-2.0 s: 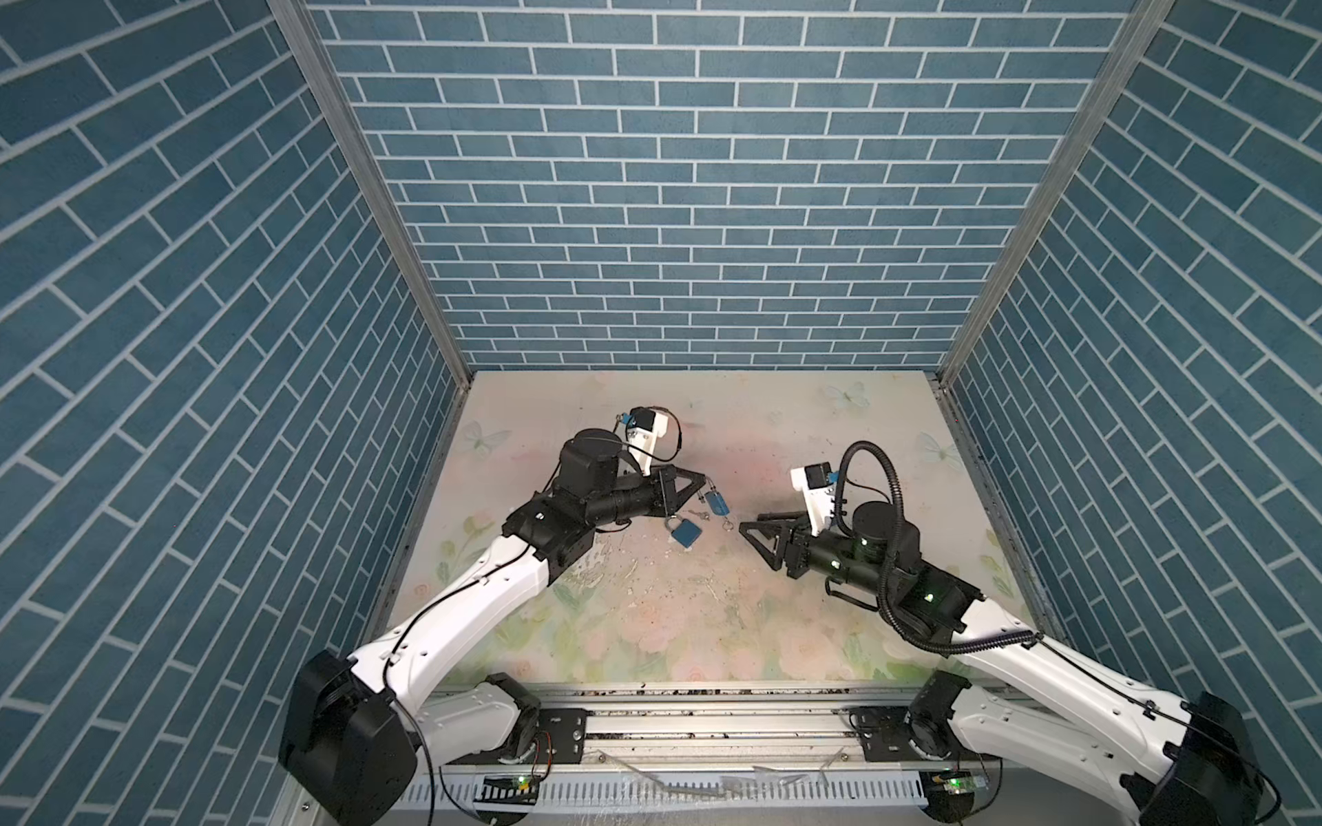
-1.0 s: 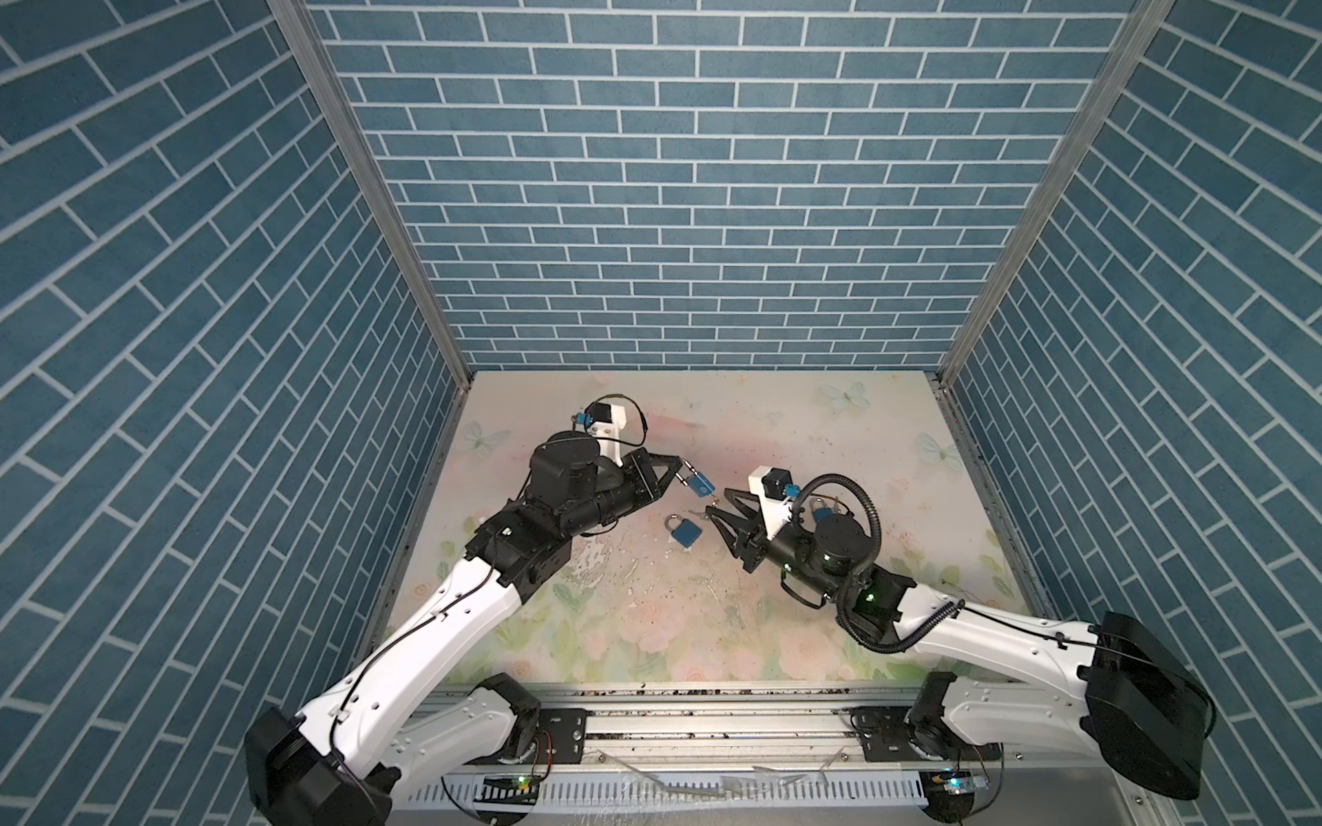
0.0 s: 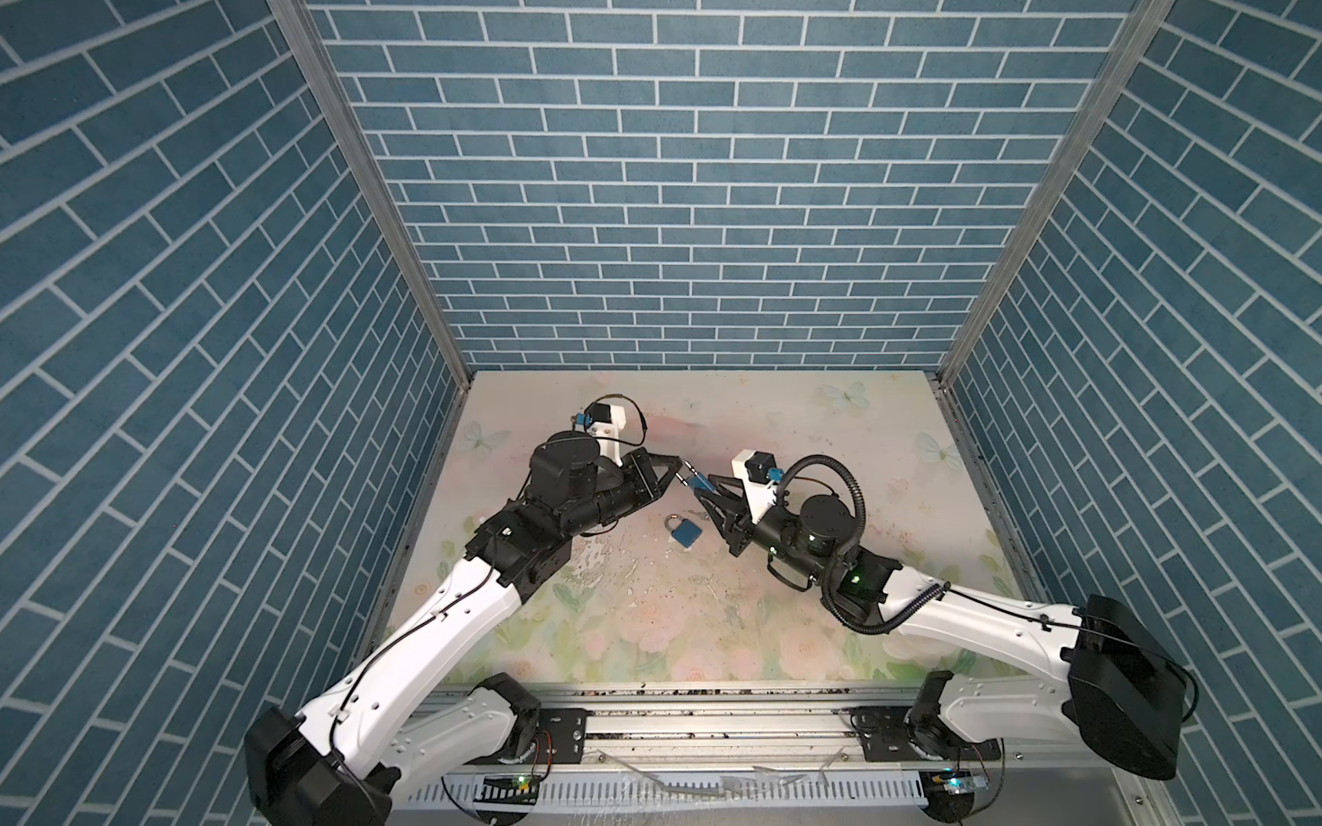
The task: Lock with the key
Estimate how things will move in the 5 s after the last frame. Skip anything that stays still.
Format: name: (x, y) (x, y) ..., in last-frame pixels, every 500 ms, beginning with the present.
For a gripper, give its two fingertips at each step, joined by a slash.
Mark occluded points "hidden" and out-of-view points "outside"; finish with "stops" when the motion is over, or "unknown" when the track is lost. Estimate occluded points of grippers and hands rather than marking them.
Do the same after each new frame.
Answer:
blue padlock: (698, 479) (701, 477) (704, 475) (714, 474) (719, 472) (717, 468) (711, 461) (706, 460) (700, 454) stops
small metal key: hidden hidden hidden (731, 494) (731, 492) (729, 489) (724, 482) (720, 481) (714, 473) stops
robot's right gripper: (694, 492)/(706, 480) (697, 490)/(704, 483) (709, 488)/(714, 483) (728, 485)/(731, 483) (725, 481)/(728, 481) (722, 479)/(724, 479) (715, 471)/(717, 472) (712, 469)/(714, 469) (704, 465)/(706, 465) (701, 460)/(703, 460) (701, 452)/(702, 451)

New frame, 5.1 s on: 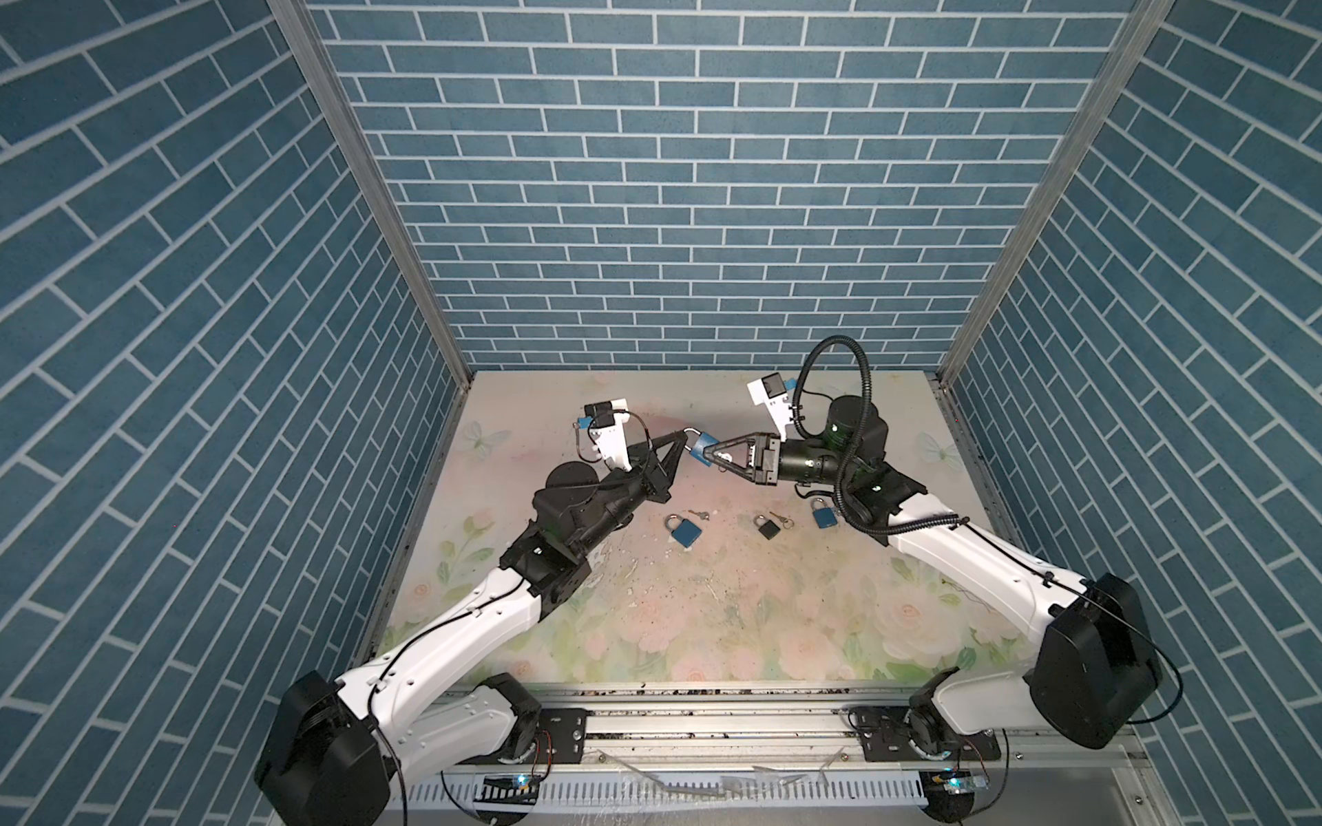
blue padlock: (700, 444) (705, 447) (710, 454) (714, 461) (719, 481) (719, 491) (716, 485) (714, 476) stops
small metal key: (715, 465) (718, 468) (720, 476) (721, 485) (731, 500) (729, 513) (727, 505) (726, 498) (724, 492) stops
robot's left gripper: (690, 441)/(692, 441) (697, 443)/(699, 443) (705, 445)/(708, 446) (706, 448)/(708, 449) (708, 464)/(710, 465) (707, 475)/(708, 475) (704, 470)/(705, 469) (699, 462)/(700, 462) stops
robot's right gripper: (702, 452)/(703, 451) (706, 458)/(707, 458) (708, 466)/(708, 466) (709, 470)/(710, 470) (715, 462)/(720, 462) (748, 482)/(754, 484) (740, 494)/(746, 496) (732, 494)/(737, 496) (724, 489)/(727, 491) stops

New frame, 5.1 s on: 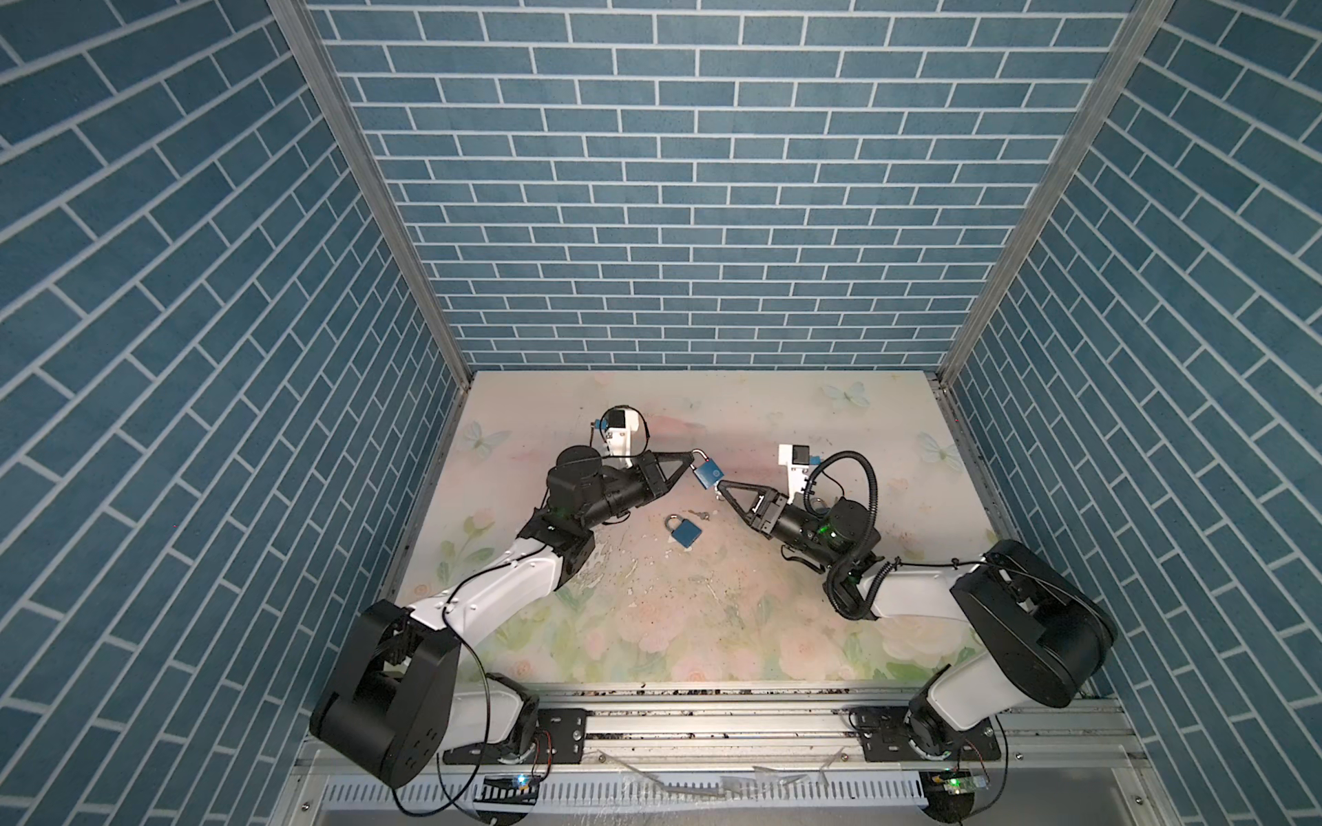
blue padlock: (706, 469) (686, 470) (666, 494) (654, 543) (647, 563) (640, 583) (635, 590) stops
small metal key: (719, 489) (720, 496) (732, 508) (733, 519) (714, 528) (696, 537) (678, 537) (668, 538) (659, 547) (654, 568) hidden
robot's left gripper: (689, 456)/(690, 455) (672, 460)/(673, 459) (651, 473)/(652, 472) (640, 544)/(641, 543) (630, 569)/(632, 568) (627, 576)/(629, 575) (620, 583)/(622, 581) (608, 587)/(622, 578) (588, 572)/(611, 558) (562, 566)/(599, 544) (519, 558)/(567, 530)
robot's right gripper: (720, 484)/(721, 484) (720, 489)/(720, 489) (744, 510)/(744, 510) (745, 528)/(745, 528) (725, 533)/(725, 533) (699, 538)/(700, 539) (678, 535)/(679, 535) (674, 540)/(674, 540) (658, 552)/(659, 552) (655, 575)/(658, 575) (643, 572)/(670, 572)

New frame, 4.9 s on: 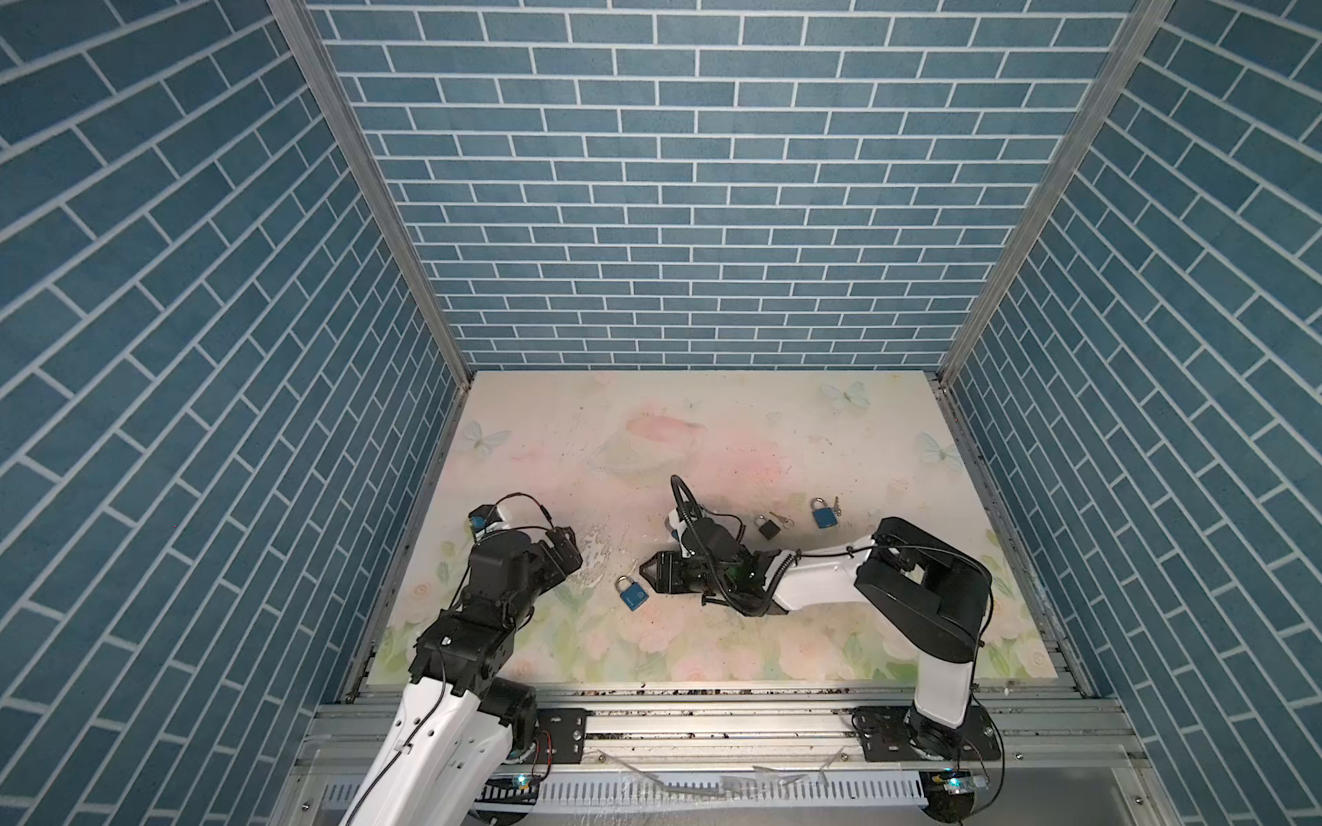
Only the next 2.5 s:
robot's left gripper: (527, 559)/(572, 532) (488, 538)/(542, 507) (474, 529)/(530, 508) (495, 508)/(549, 499) (510, 498)/(562, 495) (510, 490)/(562, 486)
robot's right gripper: (640, 572)/(664, 571) (668, 547)/(715, 538) (824, 497)/(881, 505) (894, 507)/(953, 518) (885, 499)/(938, 506) (887, 479)/(938, 488)

